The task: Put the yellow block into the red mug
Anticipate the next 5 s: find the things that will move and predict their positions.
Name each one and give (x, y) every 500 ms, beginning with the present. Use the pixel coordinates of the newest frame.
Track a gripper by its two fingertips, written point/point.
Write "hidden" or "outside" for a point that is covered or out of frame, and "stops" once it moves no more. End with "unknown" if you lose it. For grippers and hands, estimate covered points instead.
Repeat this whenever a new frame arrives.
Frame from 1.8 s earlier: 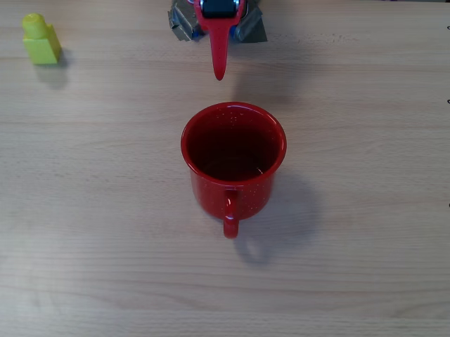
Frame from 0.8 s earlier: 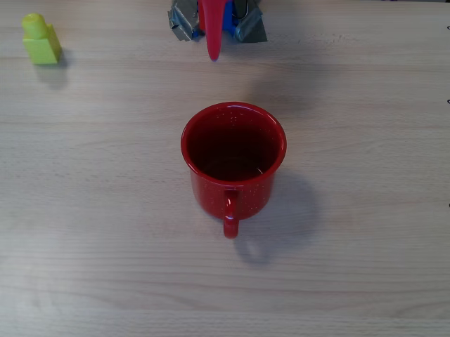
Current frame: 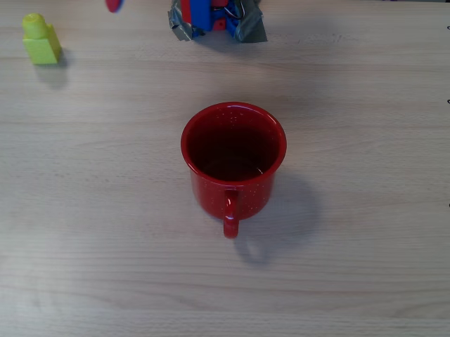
yellow block: (42, 41) (42, 41) (42, 41) (42, 41) (42, 41) (42, 41) (42, 41) (42, 41) (45, 43) (61, 55) (68, 72)
red and blue robot gripper: (112, 11)/(117, 11) outside outside outside outside (22, 38)/(40, 11) (27, 65)/(45, 29) (33, 69)/(47, 36) (40, 64)/(50, 39) (53, 78)/(64, 51) (53, 95)/(74, 69)

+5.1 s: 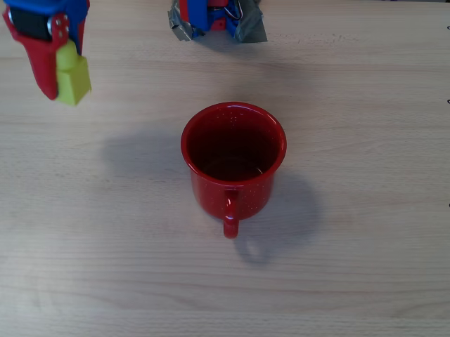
yellow block: (70, 75) (118, 76) (216, 79) (247, 98) (243, 119) (233, 167) (235, 168) stops
red and blue robot gripper: (53, 98)/(76, 72) (104, 105)/(124, 78) (209, 110)/(214, 83) (240, 126)/(243, 100) (236, 144)/(238, 119) (236, 167)/(238, 123) (229, 131)/(229, 106) (221, 95)/(220, 90) (207, 27)/(208, 32) (220, 51)/(220, 54) (220, 61)/(220, 61)

